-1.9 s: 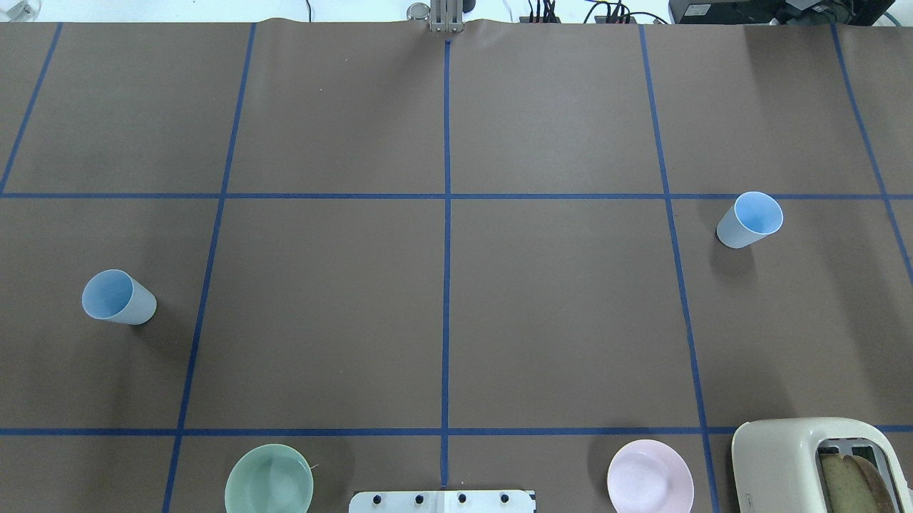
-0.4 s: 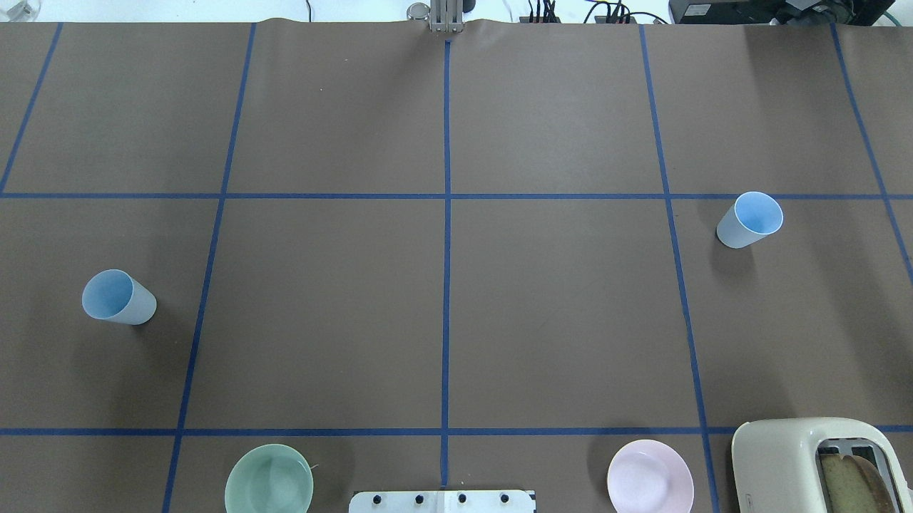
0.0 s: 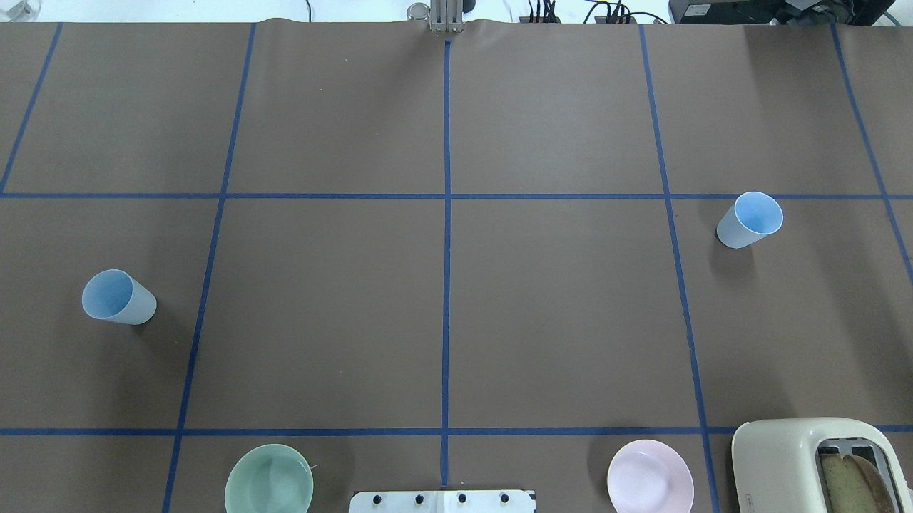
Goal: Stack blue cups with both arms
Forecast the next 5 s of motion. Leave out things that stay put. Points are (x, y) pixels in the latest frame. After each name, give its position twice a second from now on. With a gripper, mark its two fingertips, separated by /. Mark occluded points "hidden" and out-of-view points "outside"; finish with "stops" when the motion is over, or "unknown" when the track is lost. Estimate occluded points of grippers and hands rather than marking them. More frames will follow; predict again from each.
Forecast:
light blue cup: (118, 298) (118, 298) (118, 298) (118, 298) (118, 298) (123, 291) (181, 255) (307, 218) (421, 255) (441, 268) (449, 273)
robot's left gripper: outside outside outside/(34, 214) (43, 261)/(90, 276) (68, 284)/(97, 295) (94, 286)/(94, 286) (156, 245)/(157, 245) (290, 204)/(291, 204) (404, 248)/(405, 248) (426, 263)/(427, 263) (420, 257)/(432, 259)

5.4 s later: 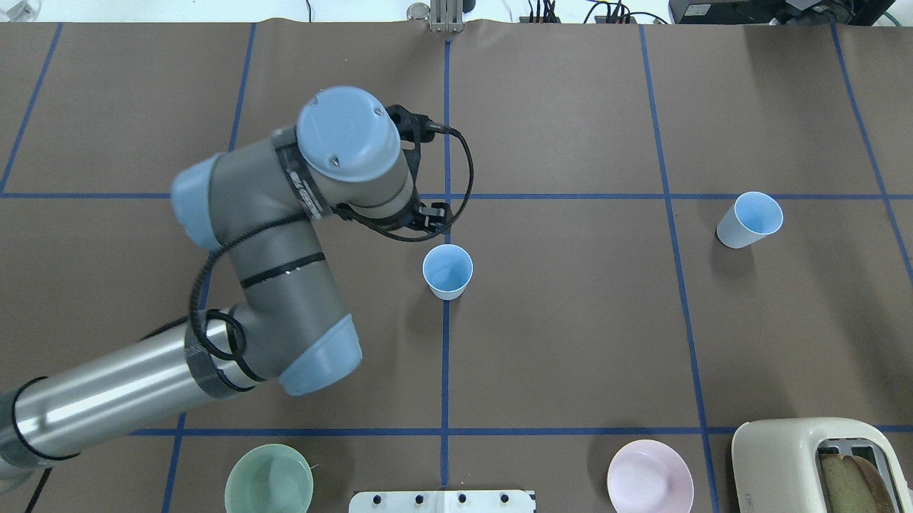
light blue cup: (749, 219) (749, 219) (749, 219) (749, 219) (749, 219) (749, 219) (747, 221) (728, 204) (656, 173) (542, 153) (483, 205)
robot's left gripper: (381, 225)/(429, 232) (196, 125)/(257, 146) outside outside outside outside outside outside outside outside outside
robot's right gripper: outside outside (863, 177)/outside (812, 211)/(864, 201) (772, 211)/(819, 199) (763, 211)/(797, 203) (759, 221)/(781, 216) (759, 207)/(760, 207) (692, 161)/(693, 161) (563, 156)/(564, 157) (476, 216)/(478, 217)

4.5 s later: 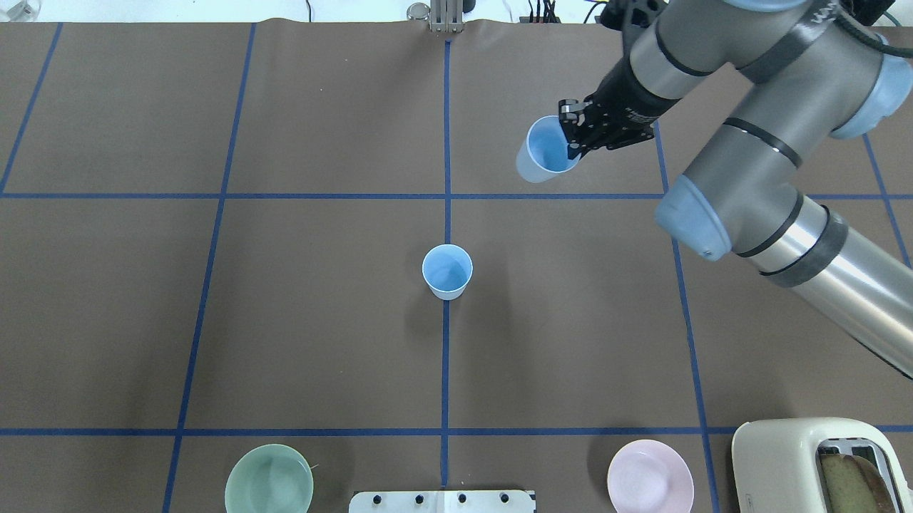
light blue cup: (548, 148) (489, 200) (437, 249) (442, 266) stops
robot's right gripper: (574, 153)/(576, 153) (480, 210)/(482, 210) (464, 254)/(466, 254) (466, 267)/(468, 267) (469, 269)/(476, 270) (455, 234)/(511, 237) (574, 140)/(633, 135) (768, 111)/(823, 96) outside outside outside

